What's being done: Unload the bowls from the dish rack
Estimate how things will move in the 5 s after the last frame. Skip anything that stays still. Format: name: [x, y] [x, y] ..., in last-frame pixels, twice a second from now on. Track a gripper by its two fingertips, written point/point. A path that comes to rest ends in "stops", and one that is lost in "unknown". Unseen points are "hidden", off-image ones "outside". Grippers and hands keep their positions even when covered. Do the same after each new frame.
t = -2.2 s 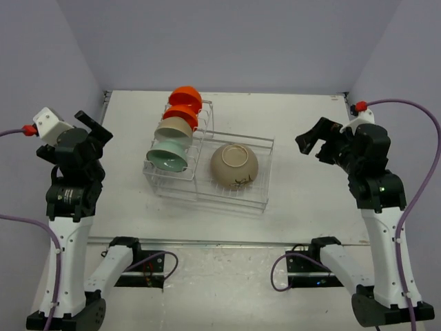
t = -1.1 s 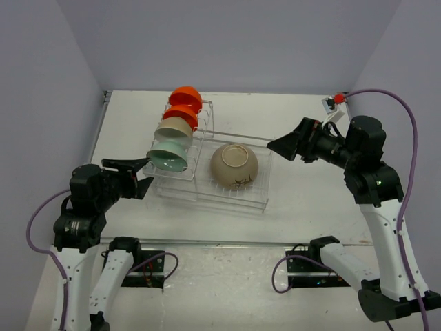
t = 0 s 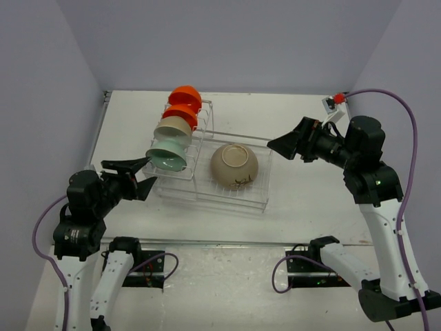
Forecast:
robot's left gripper: [155, 176]/[150, 158] [157, 163]/[152, 145] [159, 152]/[156, 137] [158, 148]/[156, 136] [158, 154]/[156, 142] [159, 156]/[160, 145] [160, 156]/[162, 146] [171, 148]/[172, 144] [171, 147]/[171, 145] stops

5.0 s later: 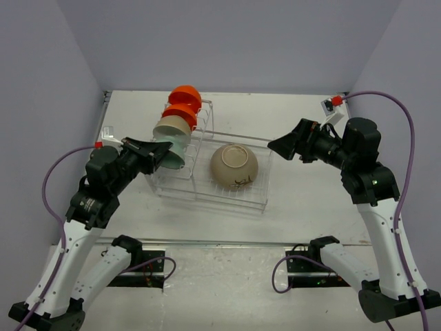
pale green bowl: [165, 153] [166, 151] [166, 147] [165, 142] [158, 142] [127, 138] [99, 127] [99, 134] [96, 153] [98, 159] [100, 162]
robot's left gripper: [170, 144]/[170, 143] [168, 146]/[168, 145] [167, 141]/[167, 140] [165, 139]/[165, 138] [158, 138]/[158, 138] [131, 133]/[131, 132] [113, 115]/[114, 114] [87, 121]/[87, 120] [106, 148]/[106, 148] [108, 157]/[109, 157] [106, 157]/[111, 153]

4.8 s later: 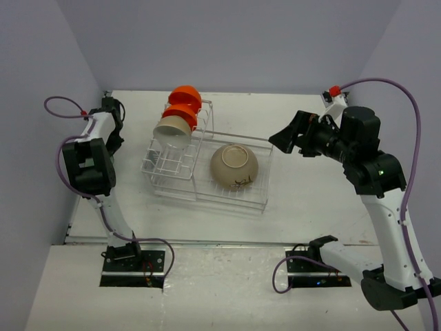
robot's left gripper: [108, 156]/[109, 155] [107, 155]/[114, 150] [102, 90]/[106, 78] [138, 136]/[137, 125] [151, 144]/[151, 131] [171, 138]/[171, 125] [172, 129]/[173, 119] [174, 121]/[174, 116] [176, 122]/[176, 121] [175, 124]/[175, 123] [175, 127]/[175, 126]
robot's right gripper: [271, 138]/[292, 140] [271, 139]/[292, 140] [268, 142]/[289, 143] [269, 155]/[287, 154] stops

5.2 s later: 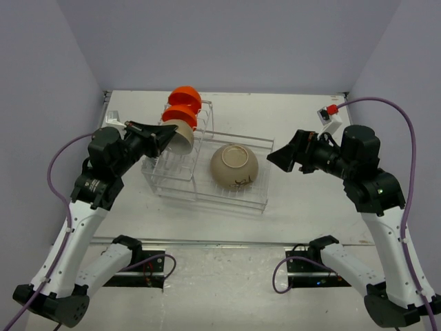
small beige bowl: [175, 137] [153, 115] [119, 128] [97, 144] [97, 152] [94, 155] [96, 158] [97, 159] [100, 161] hidden hidden
robot's left gripper: [176, 127]/[176, 126] [155, 105]/[155, 104] [130, 118]/[131, 117] [104, 124]/[104, 124] [101, 136]/[101, 136] [101, 142]/[101, 142] [103, 146]/[103, 145] [101, 148]/[105, 145] [102, 124]/[109, 115] [168, 109]/[166, 97] [177, 110]/[175, 99]

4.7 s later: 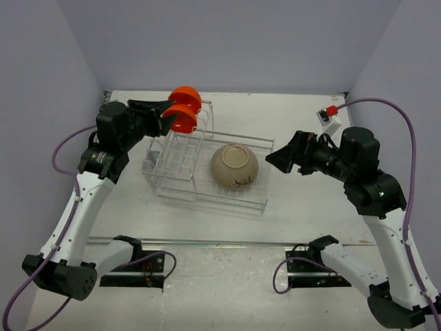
orange bowl: [180, 119] [180, 119] [180, 118] [179, 117] [179, 117] [181, 112] [158, 91] [110, 109] [89, 135] [96, 152] [98, 155]
robot's left gripper: [175, 113]/[173, 101] [177, 109]/[177, 98] [180, 113]/[180, 103] [182, 105]/[182, 104] [181, 109]/[181, 108] [182, 105]/[181, 104] [171, 83]/[171, 82] [108, 95]/[109, 94] [102, 128]/[102, 127] [106, 145]/[106, 145] [108, 152]/[108, 152]

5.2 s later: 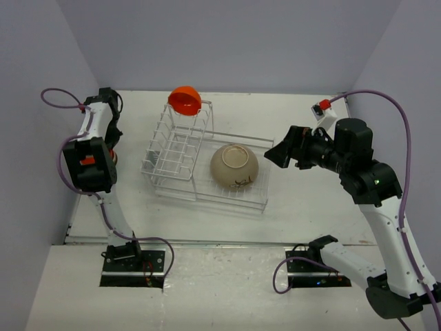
orange bowl: [185, 101] [185, 101] [185, 101] [185, 101] [185, 101] [185, 101] [185, 101] [185, 100] [184, 99] [181, 96] [146, 95]
robot's left gripper: [108, 151]/[109, 151] [105, 151]/[114, 146] [90, 120]/[102, 108] [166, 104]/[173, 88] [183, 96]/[187, 78] [188, 103]/[193, 87] [187, 99]/[191, 86] [187, 91]/[188, 87] [190, 88]/[190, 88] [188, 86]/[188, 85] [181, 56]/[181, 56]
robot's right gripper: [266, 153]/[286, 152] [266, 153]/[286, 152] [265, 155]/[284, 153] [267, 157]/[286, 154] [270, 159]/[289, 156] stops

